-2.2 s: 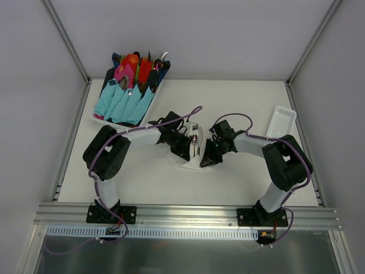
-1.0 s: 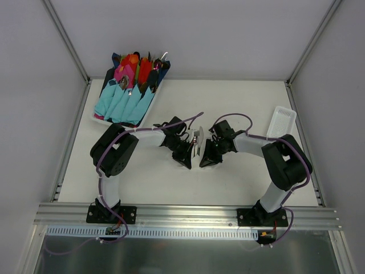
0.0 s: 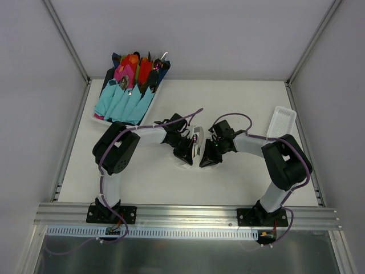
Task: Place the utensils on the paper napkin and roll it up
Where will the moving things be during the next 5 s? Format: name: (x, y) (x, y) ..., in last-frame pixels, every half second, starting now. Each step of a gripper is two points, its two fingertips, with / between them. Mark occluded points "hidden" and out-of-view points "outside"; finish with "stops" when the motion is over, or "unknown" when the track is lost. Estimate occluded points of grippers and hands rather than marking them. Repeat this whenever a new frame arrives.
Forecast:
white paper napkin: (196, 153) (196, 153) (196, 153) (196, 153) (196, 153) (196, 153) (195, 153) (194, 153) (191, 152) (190, 152) (188, 152)
robot's right gripper: (200, 165)/(201, 166) (203, 166)/(205, 166) (206, 166)/(207, 166) (216, 165)/(218, 165) (224, 157)/(231, 160) (212, 153)/(217, 156) (210, 156)/(214, 159) (213, 155)/(214, 156) (204, 153)/(204, 153) (198, 154)/(198, 154) (194, 155)/(194, 155)

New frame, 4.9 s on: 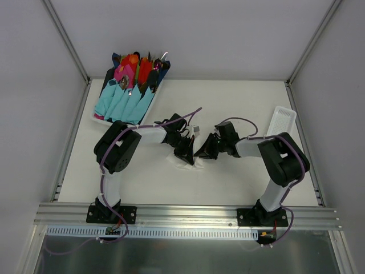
robot's left gripper: (192, 163)/(193, 163) (182, 156)/(182, 156) (186, 134)/(186, 134) (199, 141)/(199, 141) (193, 150)/(193, 150) (188, 149)/(189, 149) stops
robot's right gripper: (194, 155)/(195, 155) (189, 151)/(193, 155) (188, 150)/(193, 155) (188, 150)/(193, 155) (188, 150)/(193, 155) (189, 152)/(193, 155) (193, 147)/(193, 147) (192, 151)/(192, 151) (191, 151)/(192, 152) (191, 152)/(191, 152) (189, 153)/(189, 153)

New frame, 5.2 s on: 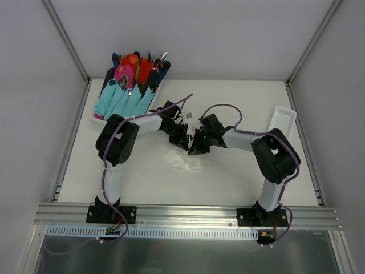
robot's left gripper: (188, 150)/(188, 150) (188, 150)/(188, 150) (188, 150)/(188, 150) (188, 150)/(188, 150) (186, 152)/(187, 152) (186, 152)/(187, 152) (186, 152)/(187, 152) (186, 152)/(186, 152) (180, 153)/(181, 153) (172, 145)/(176, 146) (156, 144)/(162, 145)
robot's right gripper: (189, 153)/(189, 153) (188, 153)/(190, 154) (186, 153)/(191, 155) (186, 156)/(190, 158) (178, 160)/(182, 162) (196, 149)/(196, 149) (191, 149)/(191, 149) (189, 152)/(189, 152) stops

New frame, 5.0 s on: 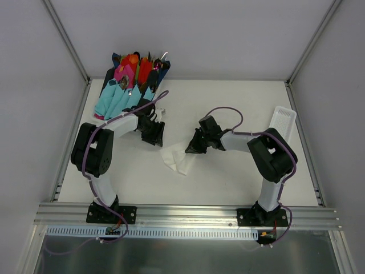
white paper napkin: (182, 155) (182, 155) (182, 155) (185, 156) (188, 156) stops
robot's left gripper: (156, 144)/(162, 145) (161, 148)/(165, 149) (165, 150)/(166, 150) (174, 150)/(174, 150) (185, 157)/(185, 157) (185, 161)/(185, 161) (185, 161)/(185, 161) (185, 161)/(185, 161) (185, 160)/(185, 160) (195, 159)/(195, 159) (197, 162)/(197, 162)
robot's right gripper: (186, 151)/(186, 151) (186, 151)/(186, 151) (186, 151)/(186, 151) (186, 152)/(186, 152) (186, 152)/(186, 152) (187, 152)/(187, 152) (194, 153)/(195, 153) stops

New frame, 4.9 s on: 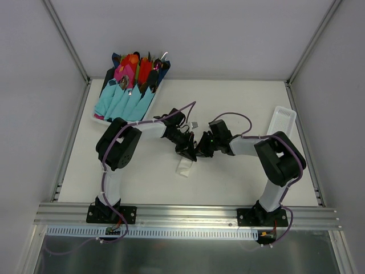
robot's right gripper: (192, 154)/(192, 154) (192, 154)/(192, 154) (195, 153)/(196, 154) (197, 153)/(200, 154) (198, 155)/(200, 156) stops

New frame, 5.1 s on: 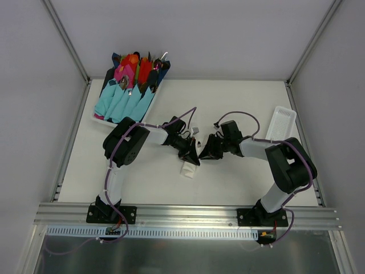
robot's left gripper: (199, 165)/(199, 165) (199, 165)/(199, 165) (192, 156)/(196, 157) (187, 162)/(193, 167) (190, 163)/(192, 165) (192, 163)/(192, 163) (192, 162)/(192, 163) (193, 160)/(194, 160) (199, 163)/(199, 163) (202, 169)/(202, 169) (204, 171)/(204, 171)

